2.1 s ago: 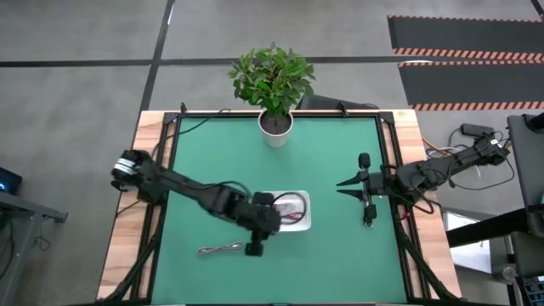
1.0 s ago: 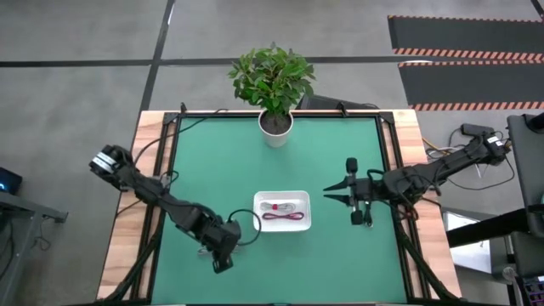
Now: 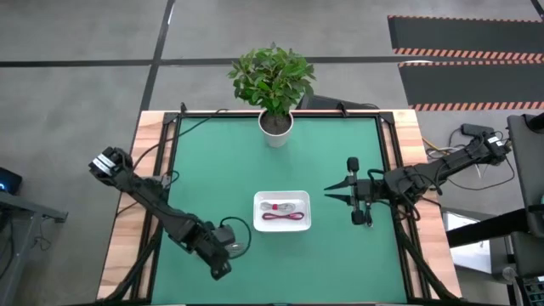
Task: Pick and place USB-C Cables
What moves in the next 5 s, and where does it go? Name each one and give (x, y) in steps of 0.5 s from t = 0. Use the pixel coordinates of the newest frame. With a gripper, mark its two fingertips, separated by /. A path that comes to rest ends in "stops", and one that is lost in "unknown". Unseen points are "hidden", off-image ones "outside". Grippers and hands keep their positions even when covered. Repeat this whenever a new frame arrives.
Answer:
gray USB-C cable: (220, 248) (220, 248) (220, 248) (220, 248) (220, 248) (220, 245) (218, 243) (226, 239) (241, 222) (252, 217) (263, 213)
robot's left gripper: (225, 258)/(225, 258) (220, 256)/(220, 256) (222, 252)/(223, 260) (225, 241)/(227, 254) (221, 239)/(223, 251) (221, 240)/(222, 247) (219, 244)/(219, 245) (229, 241)/(229, 242) (248, 221)/(248, 222) (269, 220)/(269, 221) (277, 214)/(277, 215)
robot's right gripper: (324, 194)/(324, 190) (326, 192)/(325, 188) (326, 192)/(326, 188) (326, 193)/(326, 188) (326, 193)/(325, 189) (326, 194)/(325, 189) (326, 194)/(325, 190) (323, 196)/(322, 192) (306, 204)/(305, 200) (295, 209)/(295, 204) (293, 213)/(292, 204)

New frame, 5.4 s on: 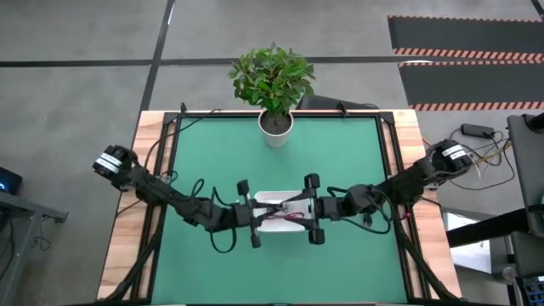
gray USB-C cable: (271, 209) (272, 210) (274, 210) (275, 209) (276, 204) (280, 208) (282, 211) stops
robot's left gripper: (280, 206)/(280, 207) (280, 204)/(281, 205) (280, 205)/(281, 209) (268, 196)/(270, 213) (246, 186)/(248, 204) (235, 177)/(238, 194) stops
robot's right gripper: (285, 216)/(284, 200) (278, 211)/(277, 200) (278, 207)/(278, 205) (268, 208)/(268, 206) (271, 199)/(271, 197) (271, 206)/(271, 204) (271, 209)/(271, 208) (271, 213)/(271, 211) stops

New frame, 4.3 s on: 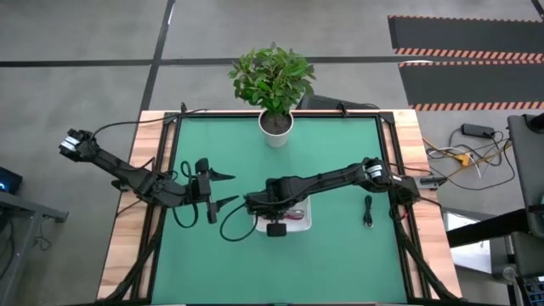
robot's right gripper: (271, 212)/(271, 211) (274, 214)/(274, 212) (272, 213)/(272, 211) (271, 213)/(271, 211) (271, 215)/(271, 209) (271, 215)/(271, 206) (283, 217)/(284, 209) (324, 209)/(329, 204) (358, 216)/(366, 213) (364, 216)/(372, 213) (362, 217)/(364, 216)

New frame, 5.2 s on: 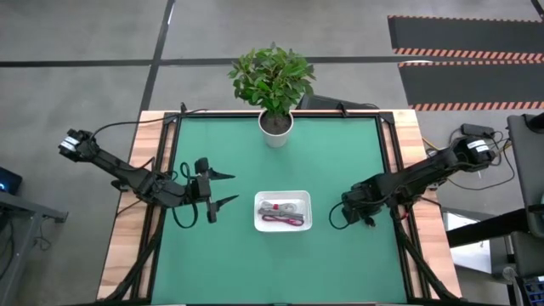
black USB-C cable: (368, 212) (340, 195) (318, 184) (305, 186) (297, 191) (291, 197) (287, 202) (287, 204) stops
robot's right gripper: (362, 217)/(363, 216) (335, 200)/(336, 199) (312, 183)/(314, 181) (300, 183)/(301, 182) (290, 193)/(291, 192) (288, 202)/(288, 201) (285, 206)/(285, 204) (287, 207)/(288, 206) stops

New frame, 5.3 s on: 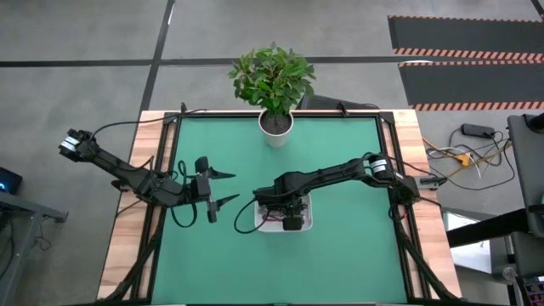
robot's left gripper: (236, 176)/(239, 193) (236, 176)/(239, 193) (236, 176)/(239, 193) (236, 176)/(239, 193) (236, 175)/(239, 193) (236, 176)/(239, 193) (230, 176)/(233, 192) (230, 190)/(230, 197) (217, 178)/(217, 178) (205, 177)/(205, 177) (209, 181)/(209, 181)
robot's right gripper: (291, 209)/(291, 207) (290, 209)/(290, 207) (290, 209)/(290, 207) (289, 211)/(289, 206) (286, 211)/(286, 204) (272, 207)/(272, 201) (291, 196)/(290, 191) (311, 186)/(311, 183) (324, 169)/(324, 167) (335, 171)/(335, 169) (347, 168)/(347, 166)

